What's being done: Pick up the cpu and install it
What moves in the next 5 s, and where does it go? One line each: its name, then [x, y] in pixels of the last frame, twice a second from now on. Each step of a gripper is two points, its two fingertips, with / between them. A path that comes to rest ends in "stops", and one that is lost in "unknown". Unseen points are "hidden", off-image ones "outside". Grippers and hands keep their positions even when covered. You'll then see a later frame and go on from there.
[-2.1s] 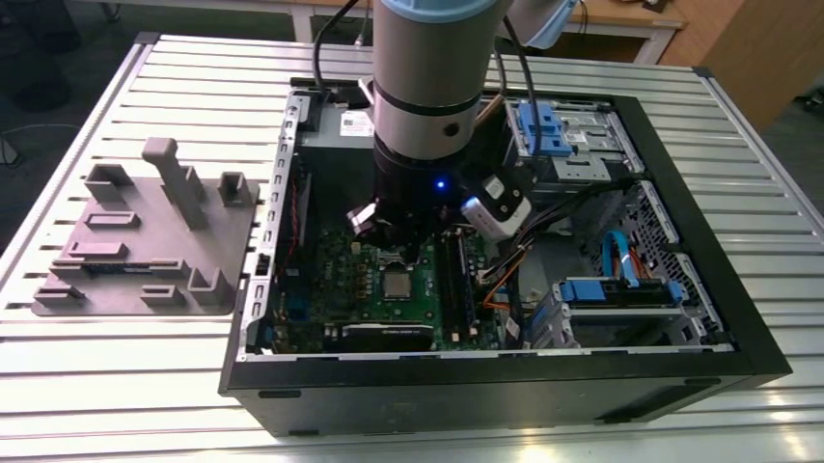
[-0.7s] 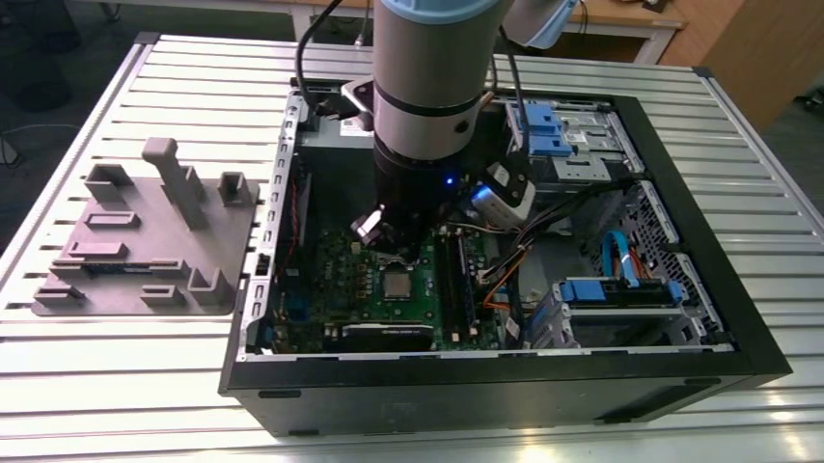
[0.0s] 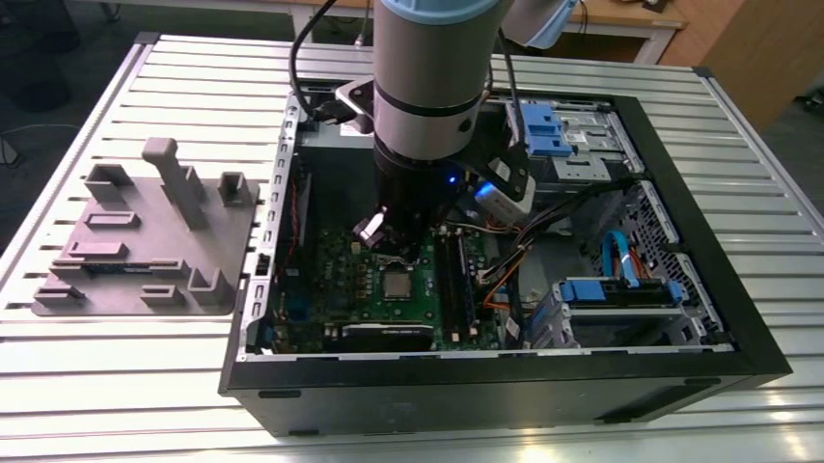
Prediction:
gripper: [413, 260]/[413, 260] [413, 260]/[413, 260] [413, 260]/[413, 260] [413, 260]/[413, 260] [413, 260]/[413, 260] [418, 249]/[418, 250] [433, 248]/[433, 249] [439, 244]/[438, 244] stops

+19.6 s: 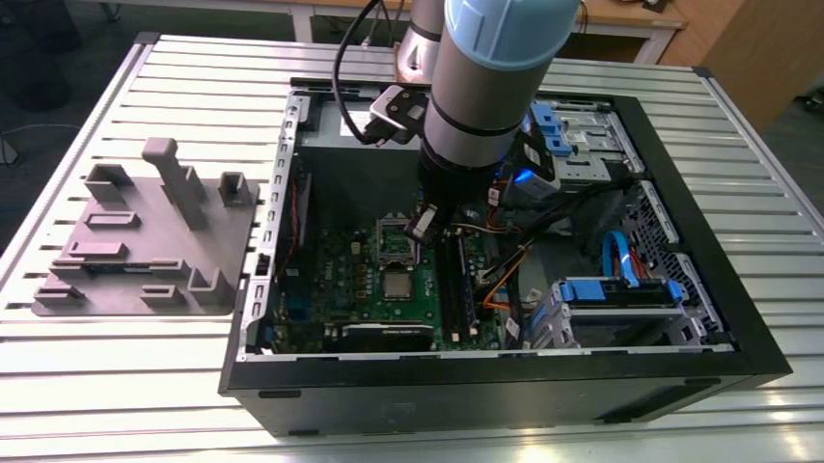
gripper: [444, 230]/[435, 245] [446, 227]/[433, 247] [443, 232]/[436, 243] [440, 237]/[439, 237] [440, 237]/[439, 237] [439, 236]/[439, 236] [439, 236]/[439, 236] [439, 233]/[439, 234] [439, 234]/[439, 234] [438, 227]/[438, 227] [438, 223]/[438, 223]

